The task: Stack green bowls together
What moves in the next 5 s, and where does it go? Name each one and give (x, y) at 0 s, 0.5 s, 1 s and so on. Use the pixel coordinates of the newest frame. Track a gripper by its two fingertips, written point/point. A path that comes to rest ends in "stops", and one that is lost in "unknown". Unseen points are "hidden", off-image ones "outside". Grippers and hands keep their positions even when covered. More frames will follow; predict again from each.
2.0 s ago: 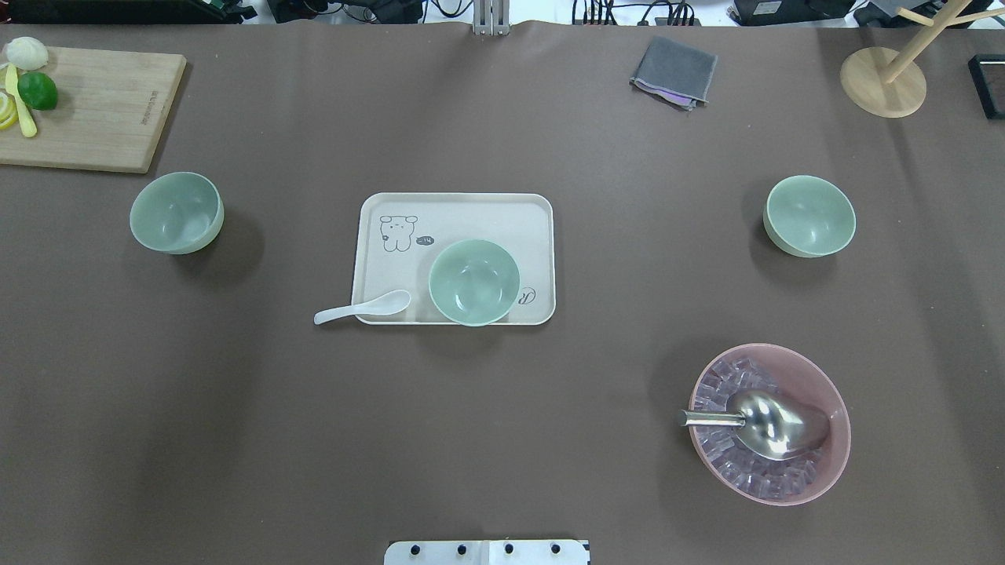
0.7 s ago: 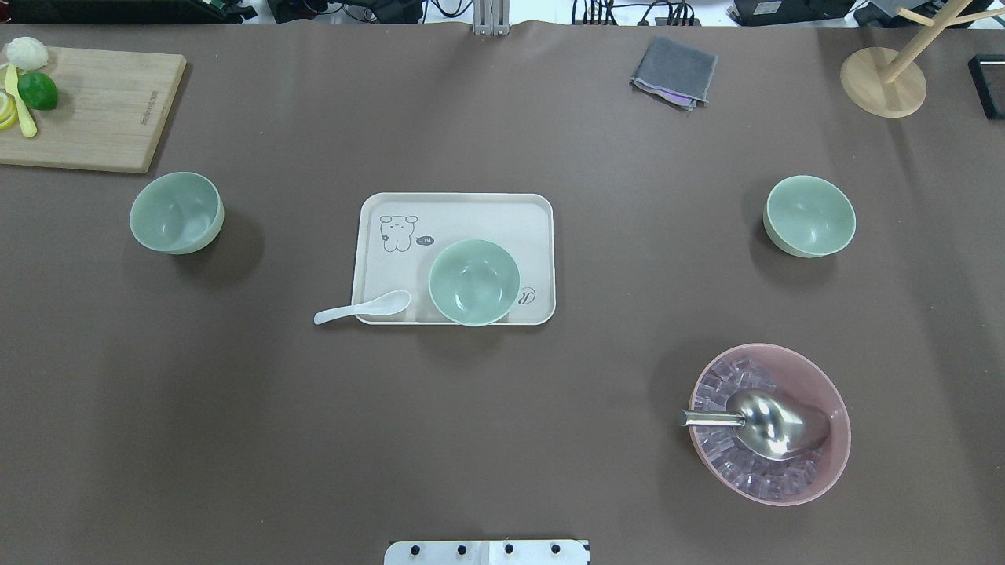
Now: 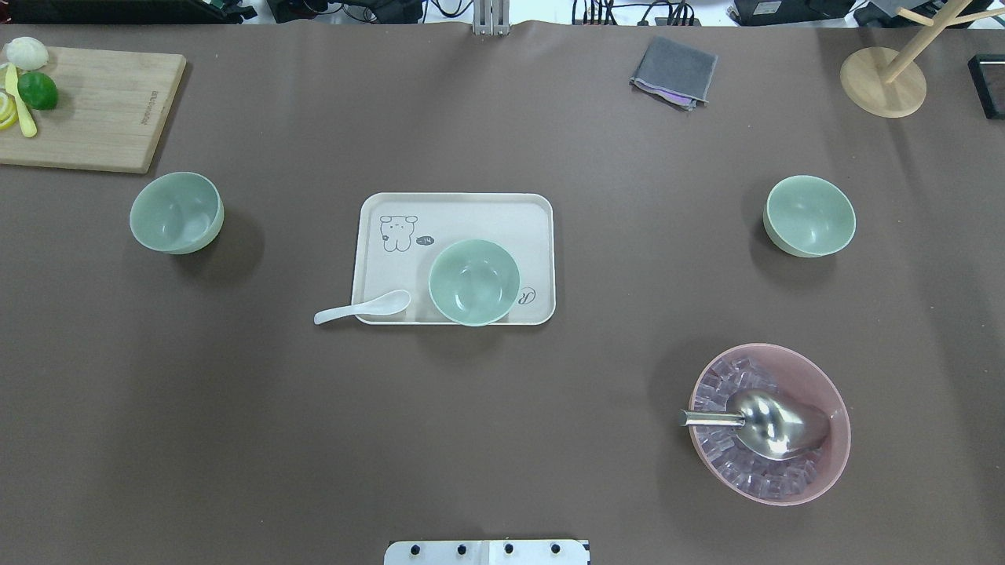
green bowl: (177, 213) (177, 213) (177, 213) (177, 213) (177, 213) (177, 213) (178, 215) (181, 220) (228, 200) (328, 203) (400, 237)
robot's left gripper: outside outside outside/(23, 153) (52, 170)/(105, 180) (92, 186)/(138, 196) (111, 197)/(149, 206) (125, 206)/(160, 215) (148, 210)/(150, 211) (186, 186)/(188, 187) (288, 202)/(291, 202) (383, 235)/(386, 235)
robot's right gripper: outside outside outside outside stops

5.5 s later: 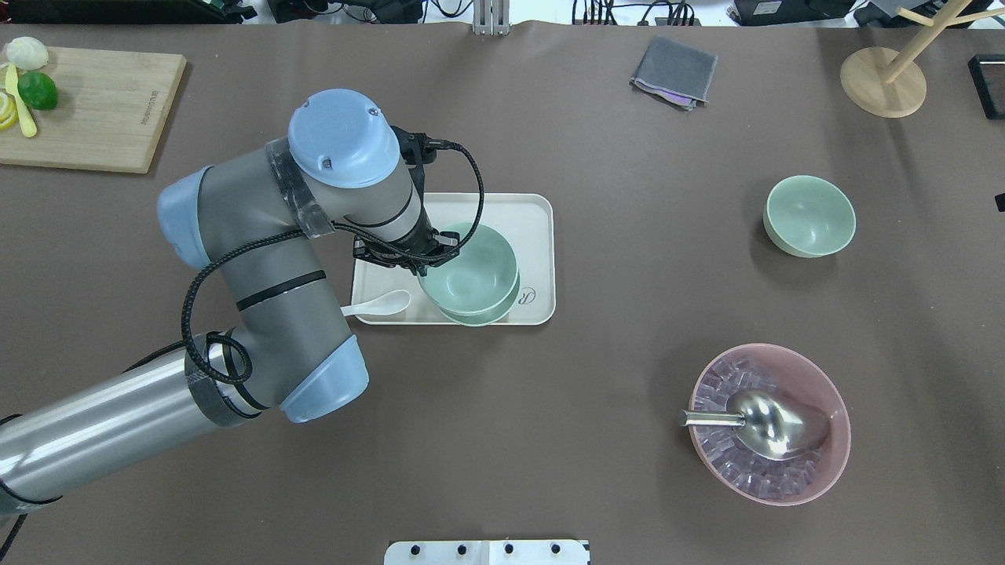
green bowl: (468, 268) (476, 268) (478, 271) (477, 274) (477, 277) (477, 279) stops
robot's left gripper: (418, 266)/(421, 266) (431, 267)/(434, 267) (433, 267)/(436, 267) (432, 271)/(435, 271) (433, 275)/(436, 275) (432, 277)/(436, 277) (422, 275)/(452, 275) (392, 259)/(453, 260) (243, 203)/(310, 218) outside/(23, 173) outside
robot's right gripper: (1001, 202)/outside (1001, 200)/outside (1001, 200)/outside (1001, 200)/outside (1001, 200)/outside (1001, 200)/outside (1001, 200)/outside (1001, 201)/outside (997, 205)/outside (966, 209)/outside (890, 197)/(949, 192)

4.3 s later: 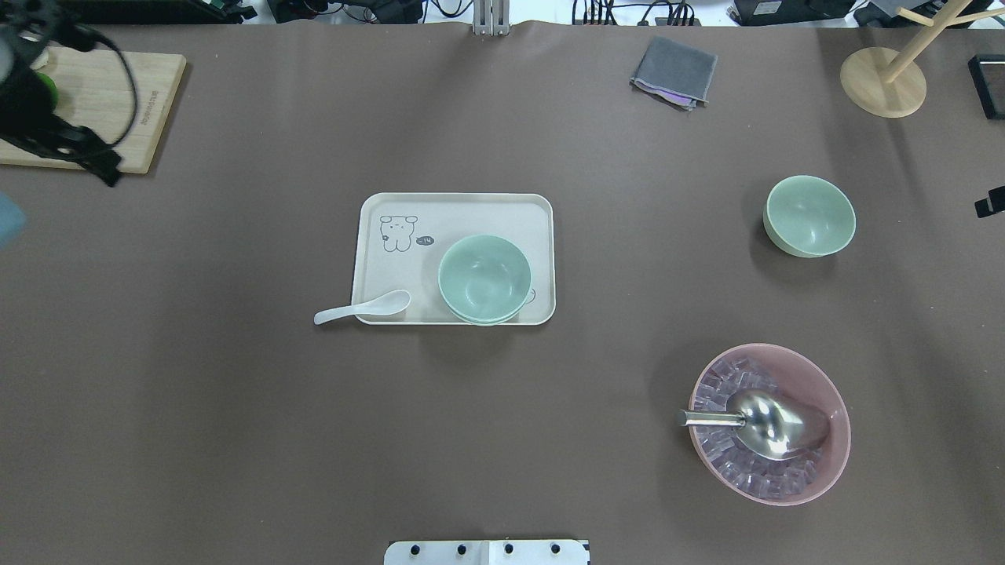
green bowl: (809, 217) (809, 217) (809, 217) (809, 217) (809, 217) (813, 221) (796, 217) (706, 217) (601, 218) (508, 227) (478, 252)
robot's left gripper: (50, 154)/(115, 181) outside outside outside outside outside outside outside outside outside outside
robot's right gripper: (981, 208)/outside (918, 204)/(978, 199) (848, 192)/(903, 189) (827, 205)/(875, 205) (835, 218)/(874, 218) (848, 223)/(856, 223) (835, 216)/(838, 216) (765, 181)/(768, 181) (626, 199)/(629, 199) (556, 225)/(559, 225) (523, 249)/(526, 249)

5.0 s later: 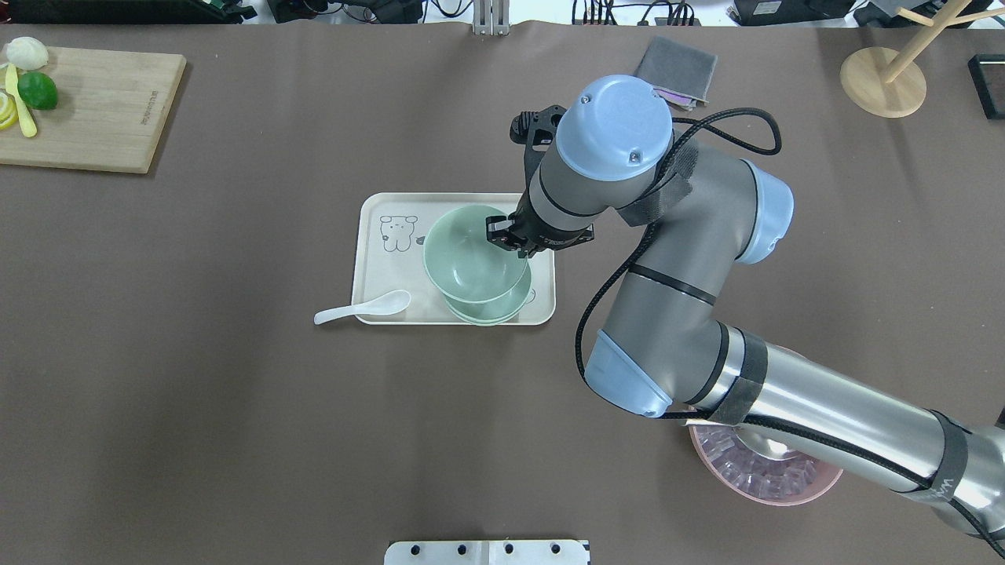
green bowl: (476, 254) (480, 262) (483, 267) (486, 271) (485, 276) (482, 282) (483, 274) stops
robot's right gripper: (523, 250)/(526, 250) (527, 258)/(530, 258) (528, 263)/(531, 263) (531, 265)/(534, 265) (530, 269)/(533, 269) (527, 276)/(530, 276) (515, 275)/(533, 274) (505, 242)/(565, 241) (575, 181)/(638, 181) (684, 162)/(751, 153) (889, 165)/(952, 137)

